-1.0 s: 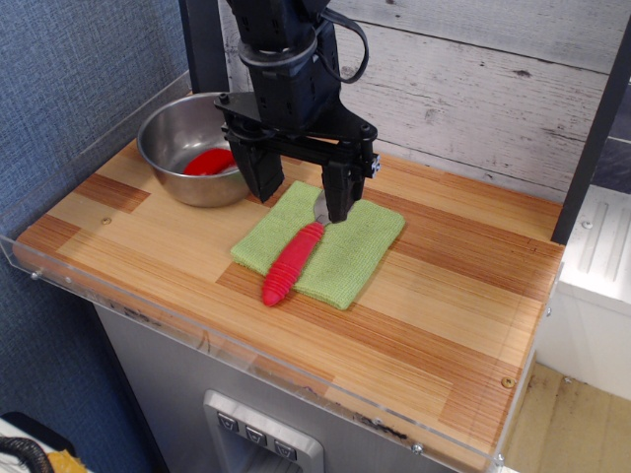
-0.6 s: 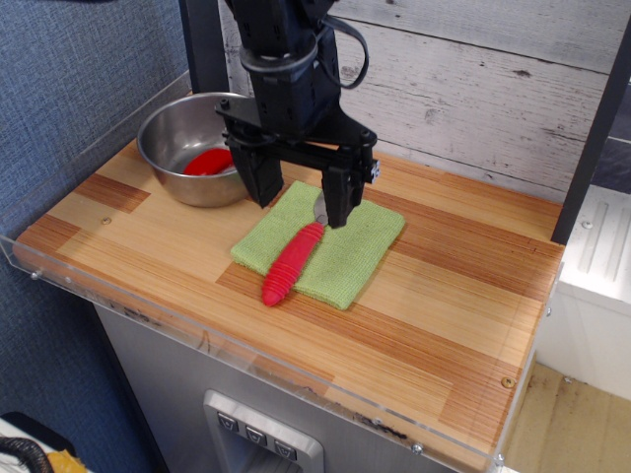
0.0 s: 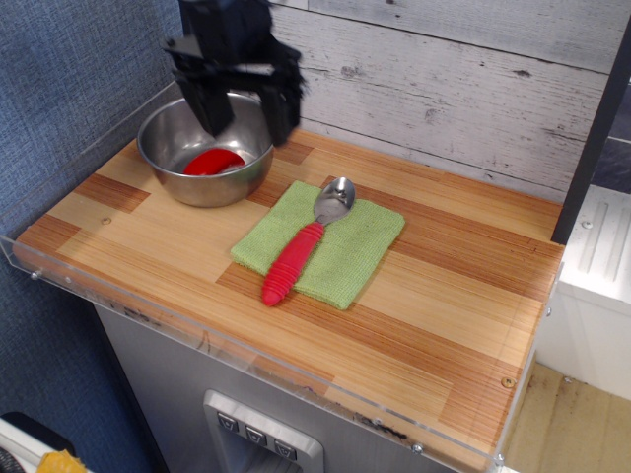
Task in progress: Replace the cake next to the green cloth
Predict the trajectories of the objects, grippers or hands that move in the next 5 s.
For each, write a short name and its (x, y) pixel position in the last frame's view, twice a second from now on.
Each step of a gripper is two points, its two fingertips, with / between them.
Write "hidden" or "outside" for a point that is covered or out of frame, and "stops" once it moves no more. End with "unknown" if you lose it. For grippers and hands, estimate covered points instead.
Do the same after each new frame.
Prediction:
red and white toy cake: (214, 166) (214, 166) (214, 166) (214, 166) (214, 166) (222, 162) (249, 107) (400, 136) (438, 195) (423, 232) (436, 236)
black robot gripper: (217, 134)/(281, 144) (189, 116)/(248, 123) (189, 135)/(245, 144) (191, 159)/(243, 169) (192, 175)/(235, 178) (200, 170)/(244, 175) (221, 111)/(275, 118) (373, 139)/(428, 148) (410, 199)/(466, 209) (396, 236)/(449, 247) (410, 241)/(462, 251)

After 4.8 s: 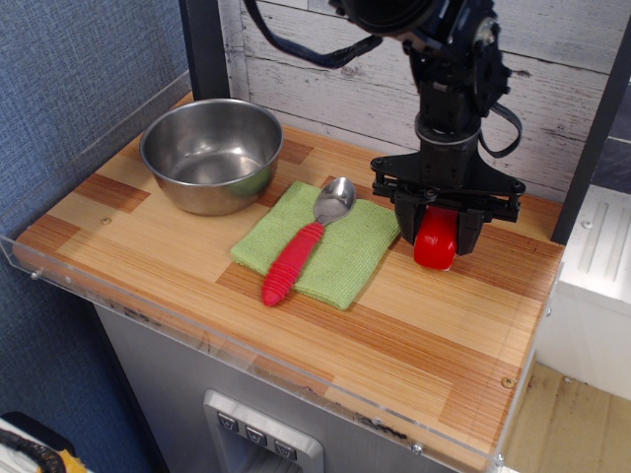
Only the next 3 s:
red and white toy cake: (437, 237) (435, 234) (439, 235) (444, 236) (449, 237) stops
black robot gripper: (411, 242)/(463, 253) (409, 240)/(461, 248) (407, 227)/(466, 236) (404, 211)/(472, 223) (401, 195)/(479, 209) (377, 160)/(458, 173) (348, 130)/(428, 144)

